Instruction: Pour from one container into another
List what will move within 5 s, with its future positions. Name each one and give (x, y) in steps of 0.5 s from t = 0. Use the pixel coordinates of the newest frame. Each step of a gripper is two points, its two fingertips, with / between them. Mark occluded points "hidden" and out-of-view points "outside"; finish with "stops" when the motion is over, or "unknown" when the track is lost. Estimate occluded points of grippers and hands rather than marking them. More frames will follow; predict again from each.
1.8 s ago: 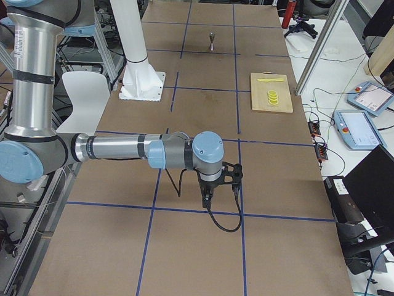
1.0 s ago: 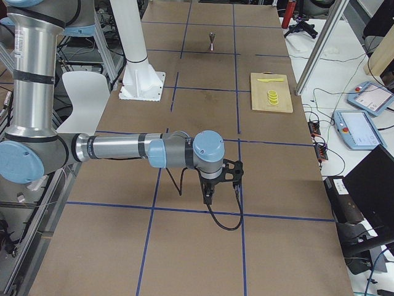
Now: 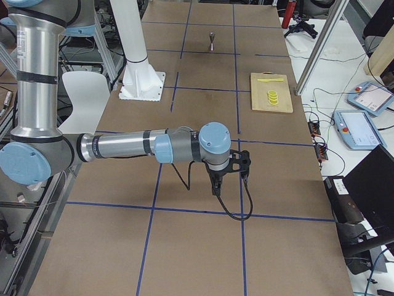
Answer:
robot's left gripper: outside outside/(234, 0) (232, 1)/(230, 5) (217, 1)/(216, 5) (206, 16)/(207, 19) (200, 23)/(202, 27) (202, 27)/(203, 32) (204, 37)/(205, 43) (204, 41)/(205, 47) (205, 40)/(206, 46) (207, 39)/(208, 46)
robot's right gripper: (219, 168)/(218, 190) (220, 166)/(218, 188) (220, 166)/(219, 188) (220, 165)/(219, 187) (219, 166)/(218, 188) (219, 165)/(217, 187) (219, 163)/(217, 185) (220, 160)/(218, 182) (223, 140)/(219, 160) (217, 129)/(214, 147) (215, 127)/(212, 144)

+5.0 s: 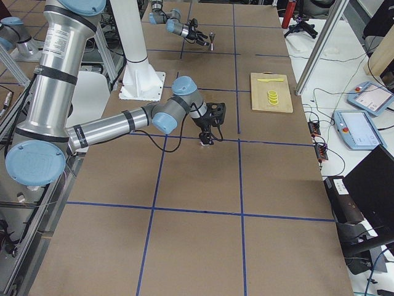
robot's left gripper: (207, 39)/(209, 46) (211, 40)/(212, 47) (214, 40)/(216, 46) (216, 39)/(218, 45) (217, 40)/(218, 45) (217, 40)/(218, 45) (216, 41)/(218, 46) (216, 42)/(217, 46) (217, 44)/(217, 45) (217, 42)/(217, 44) (218, 38)/(218, 39)
robot's right gripper: (215, 127)/(212, 144) (214, 126)/(211, 142) (214, 126)/(210, 142) (213, 126)/(210, 142) (213, 127)/(210, 143) (213, 127)/(210, 143) (213, 128)/(210, 144) (213, 128)/(209, 144) (211, 129)/(208, 145) (209, 124)/(205, 140) (207, 120)/(205, 135)

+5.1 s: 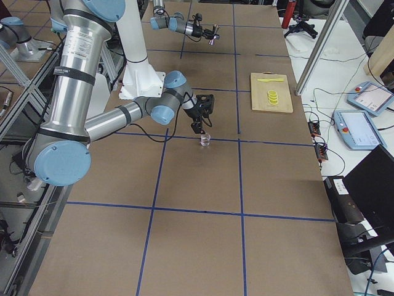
steel jigger: (214, 35) (215, 40) (216, 46) (216, 49) stops
robot's left gripper: (218, 38)/(219, 39) (219, 43)/(219, 44) (220, 52)/(219, 53) (221, 54)/(220, 54) (220, 54)/(219, 54) stops
robot's right gripper: (206, 118)/(204, 133) (205, 115)/(203, 130) (205, 115)/(203, 130) (206, 114)/(203, 129) (204, 115)/(202, 129) (198, 120)/(196, 133) (197, 126)/(196, 139) (198, 130)/(197, 143) (200, 132)/(199, 144) (202, 134)/(201, 145) (203, 131)/(202, 143)

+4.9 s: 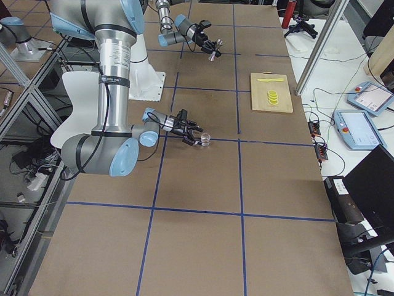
steel jigger: (215, 51) (215, 51) (215, 51) (215, 51) (215, 51) (215, 51) (215, 51) (215, 51) (215, 52) (212, 55) (208, 58)
small clear glass cup: (205, 139) (205, 139) (205, 139) (205, 139) (205, 139) (205, 139) (206, 136) (208, 125) (211, 110) (217, 90) (220, 75)
robot's left gripper: (220, 56)/(218, 57) (220, 56)/(219, 57) (220, 57)/(218, 58) (220, 57)/(218, 58) (220, 57)/(218, 58) (220, 57)/(218, 58) (220, 57)/(218, 58) (220, 57)/(218, 58) (220, 58)/(218, 59) (217, 62)/(215, 62) (214, 63)/(212, 64)
robot's right gripper: (203, 132)/(202, 143) (204, 131)/(203, 143) (207, 133)/(205, 144) (208, 134)/(206, 146) (208, 135)/(206, 147) (209, 138)/(208, 145) (210, 136)/(209, 143) (211, 126)/(211, 133) (214, 109)/(215, 115) (219, 89)/(222, 93) (222, 75)/(226, 78)

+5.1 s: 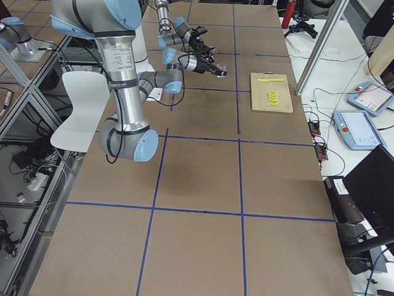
steel jigger: (207, 59) (205, 60) (203, 61) (206, 63) (209, 66) (212, 68) stops
small clear glass cup: (221, 71) (224, 67) (226, 63) (225, 63) (224, 63) stops
robot's left gripper: (213, 63)/(211, 64) (210, 65)/(208, 66) (206, 70)/(204, 70) (209, 71)/(207, 72) (215, 74)/(213, 75) (216, 75)/(214, 76) stops
robot's right gripper: (222, 72)/(226, 74) (225, 65)/(230, 65) (226, 66)/(232, 66) (224, 66)/(230, 66) (222, 66)/(228, 65) stops

